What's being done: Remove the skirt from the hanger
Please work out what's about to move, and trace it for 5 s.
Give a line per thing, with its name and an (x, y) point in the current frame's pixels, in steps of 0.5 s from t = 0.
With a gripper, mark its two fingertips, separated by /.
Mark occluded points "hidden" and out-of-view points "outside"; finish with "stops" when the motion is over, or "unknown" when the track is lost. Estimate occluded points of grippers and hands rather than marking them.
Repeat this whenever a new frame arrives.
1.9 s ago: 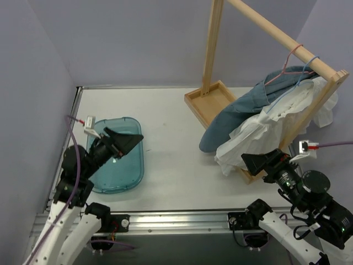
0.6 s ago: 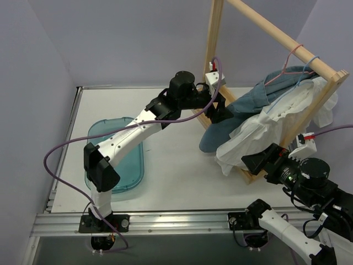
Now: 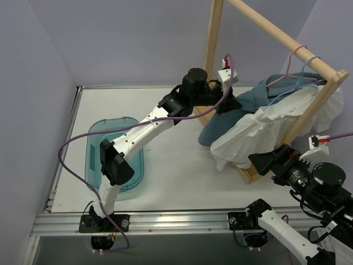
blue denim skirt: (254, 107) (246, 107) (230, 111) (200, 126) (173, 146) (167, 152) (165, 158) (166, 161) (165, 163) (164, 161) (157, 158)
pink wire hanger: (283, 82) (274, 75) (255, 77) (223, 89) (200, 106) (195, 111) (195, 117) (195, 120) (195, 121) (195, 120) (195, 116)
robot's left gripper: (242, 105)/(242, 106) (235, 99)/(235, 99) (223, 92)/(223, 92) (178, 119)/(179, 120) (160, 137)/(161, 138) (160, 140)/(161, 141) (153, 137)/(162, 144) (162, 125)/(174, 136) (175, 124)/(181, 129) (174, 123)/(174, 124) (158, 119)/(158, 119)
robot's right gripper: (248, 152)/(265, 159) (249, 152)/(266, 159) (250, 150)/(269, 154) (229, 122)/(249, 123) (200, 97)/(215, 97) (184, 97)/(195, 96) (190, 104)/(190, 104) (192, 105)/(193, 105) (189, 107)/(190, 107) (189, 107)/(190, 107) (200, 102)/(201, 102)

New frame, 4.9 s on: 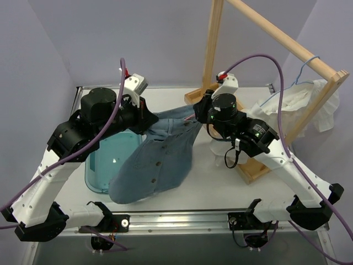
blue denim skirt: (157, 157) (163, 168) (175, 154) (183, 141) (181, 138) (180, 138) (179, 138) (171, 143) (186, 162) (194, 170) (195, 172)
pink wire hanger: (195, 116) (190, 120) (193, 114) (195, 105) (195, 99) (196, 97) (196, 97) (198, 100) (198, 106) (206, 116) (210, 128)
robot's left gripper: (156, 117)/(157, 117) (161, 131)/(161, 131) (156, 134)/(162, 148) (158, 153)/(165, 166) (155, 151)/(167, 162) (144, 140)/(161, 150) (142, 137)/(158, 148) (151, 144)/(152, 144) (148, 146)/(158, 153) (131, 121)/(148, 136) (155, 127)/(171, 146)
robot's right gripper: (197, 104)/(197, 104) (191, 102)/(191, 102) (196, 95)/(196, 95) (198, 81)/(198, 81) (199, 77)/(199, 77) (200, 76)/(200, 76) (199, 77)/(199, 77) (206, 77)/(206, 77) (208, 72)/(208, 72) (213, 88)/(213, 88) (210, 93)/(210, 93)

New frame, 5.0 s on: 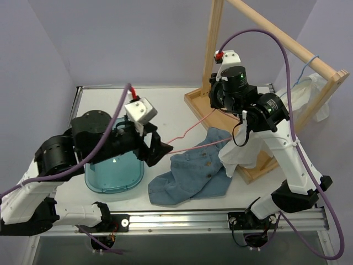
blue denim skirt: (195, 172) (195, 172) (195, 172) (195, 172) (195, 172) (195, 172) (195, 172) (195, 172) (196, 169) (176, 151) (121, 121)
pink wire hanger: (210, 129) (209, 129) (202, 113) (227, 91) (261, 70) (256, 66) (264, 67) (255, 69) (257, 66) (258, 67) (259, 69)
robot's left gripper: (157, 128)/(173, 147) (168, 132)/(181, 148) (170, 131)/(170, 131) (191, 113)/(191, 113) (229, 90)/(229, 90) (205, 102)/(221, 115) (178, 146)/(195, 158) (187, 167)/(203, 178) (201, 170)/(209, 174) (181, 150)/(182, 150) (120, 110)/(121, 110)
robot's right gripper: (210, 93)/(210, 93) (205, 91)/(205, 91) (192, 95)/(216, 91) (287, 96)/(287, 96) (293, 102)/(293, 102) (272, 100)/(281, 100) (220, 111)/(242, 111) (233, 113)/(253, 115) (237, 114)/(256, 117) (239, 116)/(258, 118) (236, 115)/(254, 118)

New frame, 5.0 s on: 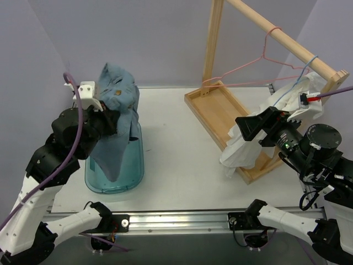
blue denim skirt: (115, 119) (111, 155) (105, 156) (107, 153) (119, 154) stops
white ruffled skirt: (270, 126) (270, 125) (270, 125) (270, 124) (270, 124) (270, 124) (270, 124) (272, 124) (273, 121) (268, 110) (259, 110)
blue wire hanger: (293, 91) (293, 91) (293, 91) (293, 91) (293, 91) (293, 91) (293, 91) (294, 90) (294, 86) (285, 76) (272, 76)
robot's left gripper: (118, 111)/(119, 111) (115, 135)/(116, 135) (108, 140)/(109, 139) (102, 131)/(114, 128) (112, 109)/(132, 108) (198, 103)/(211, 121) (229, 93)/(238, 115) (251, 110)/(258, 131) (259, 119)/(259, 120) (252, 109)/(252, 110) (240, 113)/(240, 114)
robot's right gripper: (235, 115)/(254, 117) (232, 113)/(251, 115) (230, 111)/(249, 112) (225, 111)/(244, 111) (218, 99)/(237, 100) (250, 72)/(267, 81) (271, 63)/(285, 73) (278, 65)/(292, 76) (284, 69)/(297, 79) (286, 71)/(300, 81) (277, 75)/(293, 85)

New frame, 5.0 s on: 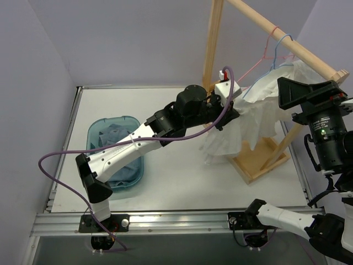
white ruffled skirt: (259, 110) (257, 118) (224, 137) (192, 150) (184, 157) (186, 160) (187, 160) (187, 161) (186, 162) (185, 164) (191, 157)
blue wire hanger: (272, 76) (270, 84) (233, 97) (204, 109) (196, 117) (198, 119) (201, 120) (200, 120) (200, 120) (204, 122) (212, 122)
robot's left gripper: (240, 113)/(240, 114) (237, 119)/(238, 120) (205, 134)/(205, 135) (177, 148)/(178, 149) (171, 153)/(171, 153) (173, 155)/(173, 156) (177, 155)/(177, 155) (178, 157)/(178, 157) (178, 158)/(178, 158) (178, 159)/(178, 159) (171, 154)/(181, 166)
robot's right gripper: (277, 75)/(294, 85) (261, 84)/(282, 91) (225, 97)/(246, 96) (203, 101)/(220, 98) (191, 102)/(204, 100) (191, 106)/(201, 104) (192, 109)/(202, 107) (194, 110)/(204, 108) (193, 110)/(201, 108) (196, 108)/(198, 107) (211, 106)/(212, 106)

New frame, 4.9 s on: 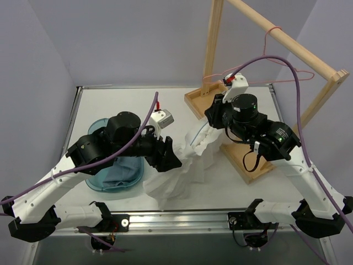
white ruffled skirt: (187, 161) (209, 141) (206, 151) (216, 155) (203, 152) (201, 151) (199, 150) (196, 154) (196, 162) (196, 166) (194, 167)
blue wire hanger: (210, 123) (223, 119) (224, 120) (229, 126) (222, 122) (219, 119) (218, 119) (213, 120) (213, 124) (213, 126) (211, 126)
robot's left gripper: (172, 153)/(182, 164) (171, 159)/(181, 170) (184, 131)/(197, 145) (179, 136)/(194, 148) (200, 151)/(215, 168) (188, 150)/(205, 166) (191, 149)/(205, 163) (188, 154)/(189, 154) (187, 159)/(188, 160) (186, 164)/(186, 164) (184, 162)/(184, 162)
robot's right gripper: (206, 110)/(208, 109) (217, 98)/(217, 98) (218, 102)/(218, 102) (223, 110)/(223, 110) (222, 106)/(222, 106) (220, 102)/(220, 102) (217, 104)/(217, 104) (212, 105)/(222, 107) (209, 109)/(218, 108) (207, 114)/(213, 112) (206, 118)/(212, 116)

